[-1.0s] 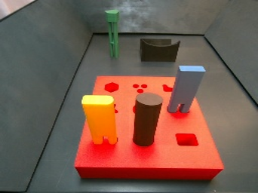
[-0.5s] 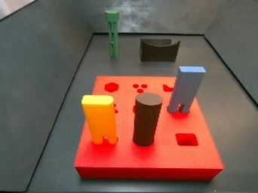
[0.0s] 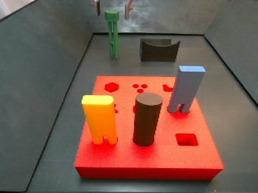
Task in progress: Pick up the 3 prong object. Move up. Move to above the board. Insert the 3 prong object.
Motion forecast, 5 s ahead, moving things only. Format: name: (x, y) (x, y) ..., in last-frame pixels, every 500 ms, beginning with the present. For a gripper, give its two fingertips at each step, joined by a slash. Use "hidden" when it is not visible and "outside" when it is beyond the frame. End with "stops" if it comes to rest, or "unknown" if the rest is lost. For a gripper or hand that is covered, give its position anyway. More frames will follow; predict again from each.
green three-prong peg: (113, 33) (113, 33) (113, 32) (112, 28) (113, 19) (116, 10) (119, 2) (119, 0) (120, 0) (127, 2) (137, 13)
gripper: (126, 19)/(101, 16) (119, 23)/(108, 22) (119, 23)/(107, 21) (118, 22)/(107, 21) (117, 5)/(105, 5) outside outside outside outside outside outside

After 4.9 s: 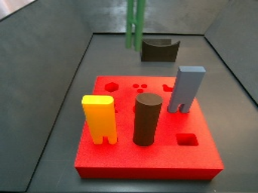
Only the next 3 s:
green three-prong peg: (136, 10) (142, 28) (145, 42) (146, 50) (143, 50) (143, 51) (143, 60)
gripper: outside (153, 8)/(133, 4) (159, 36)/(142, 31) (152, 42)/(135, 36) (151, 42)/(135, 35) (153, 43)/(137, 36) (153, 49)/(138, 42)

